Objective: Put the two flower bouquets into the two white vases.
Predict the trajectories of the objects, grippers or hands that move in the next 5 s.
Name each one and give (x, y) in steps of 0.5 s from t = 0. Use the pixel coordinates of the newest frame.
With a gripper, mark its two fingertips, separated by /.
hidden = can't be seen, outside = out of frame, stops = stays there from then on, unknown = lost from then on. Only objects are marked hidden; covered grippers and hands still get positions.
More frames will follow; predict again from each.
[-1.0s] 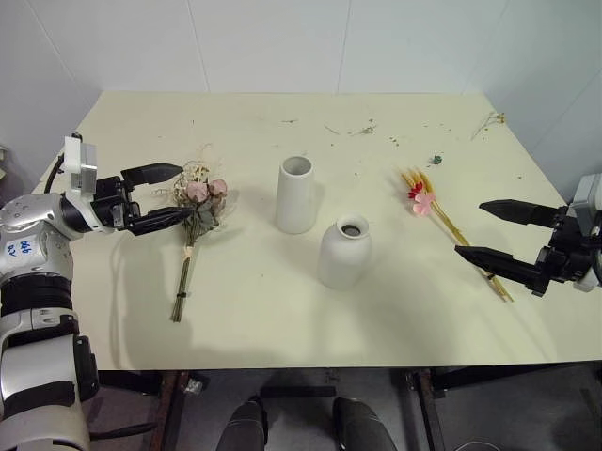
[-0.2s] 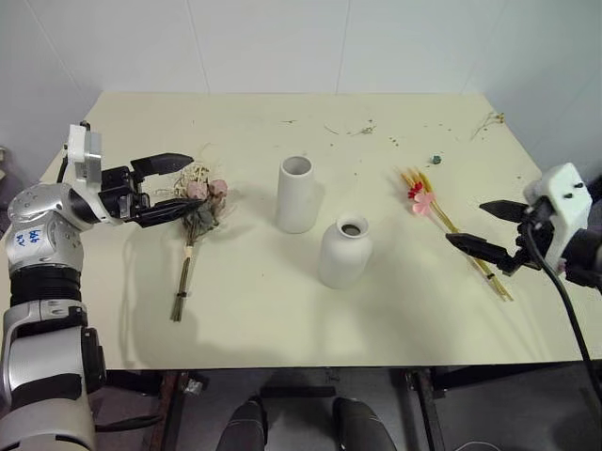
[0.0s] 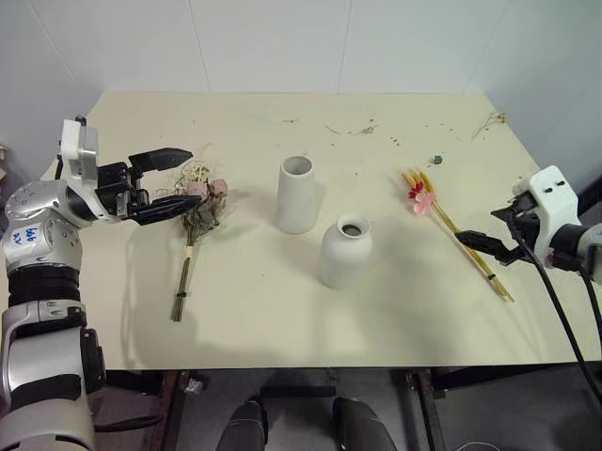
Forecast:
yellow wheat bouquet with pink and red flowers: (448, 224) (448, 224) (449, 222) (454, 215) (429, 160) (397, 106) (365, 52) (358, 78) (353, 108) (337, 150) (340, 150)
left gripper: (193, 154)/(202, 197) (188, 172)/(195, 218) (180, 181)/(187, 229) (180, 179)/(187, 228) (185, 173)/(192, 222) (190, 171)/(197, 218) (195, 168)/(201, 213) (195, 168)/(201, 213) (195, 168)/(201, 213) (204, 169)/(210, 214) (205, 170)/(227, 199)
right gripper: (490, 212)/(454, 234) (481, 218)/(443, 232) (471, 223)/(438, 232) (462, 219)/(452, 223) (432, 169)/(423, 173) (395, 120)/(387, 124) (358, 71)/(350, 76) (350, 103)/(342, 108) (344, 142)/(336, 147) (377, 170)/(352, 207) (404, 217)/(397, 259)

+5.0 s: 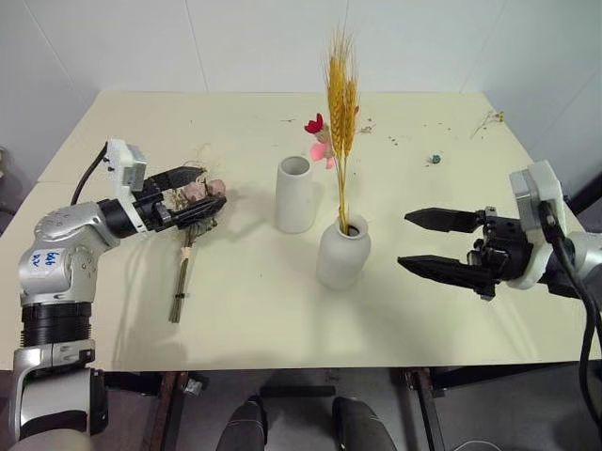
dried pink rose bouquet: (194, 225) (194, 225) (194, 225) (196, 225) (196, 158) (176, 62) (187, 19) (226, 21) (274, 39) (284, 64) (295, 77)
left gripper: (205, 170)/(227, 199) (183, 231)/(222, 240) (177, 247)/(218, 252) (188, 245)/(201, 246) (190, 190)/(203, 190) (187, 80)/(196, 78) (196, 10)/(204, 10) (238, 15)/(245, 13) (288, 48)/(295, 46) (298, 81)/(306, 79) (303, 89)/(329, 99)
right gripper: (404, 217)/(397, 259) (412, 214)/(411, 250) (411, 212)/(410, 247) (411, 211)/(409, 246) (420, 202)/(411, 233) (430, 191)/(417, 220) (423, 186)/(414, 218) (429, 180)/(419, 214) (435, 185)/(423, 219) (439, 186)/(425, 220) (439, 187)/(425, 221)

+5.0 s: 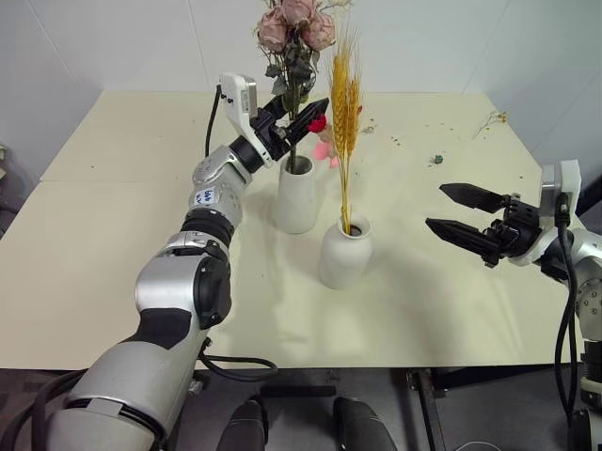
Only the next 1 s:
yellow wheat bouquet with pink and red flowers: (342, 149) (346, 148) (355, 146)
dried pink rose bouquet: (295, 77) (315, 99) (323, 101)
left gripper: (303, 89)/(329, 99) (294, 114)/(322, 142) (233, 122)/(256, 160)

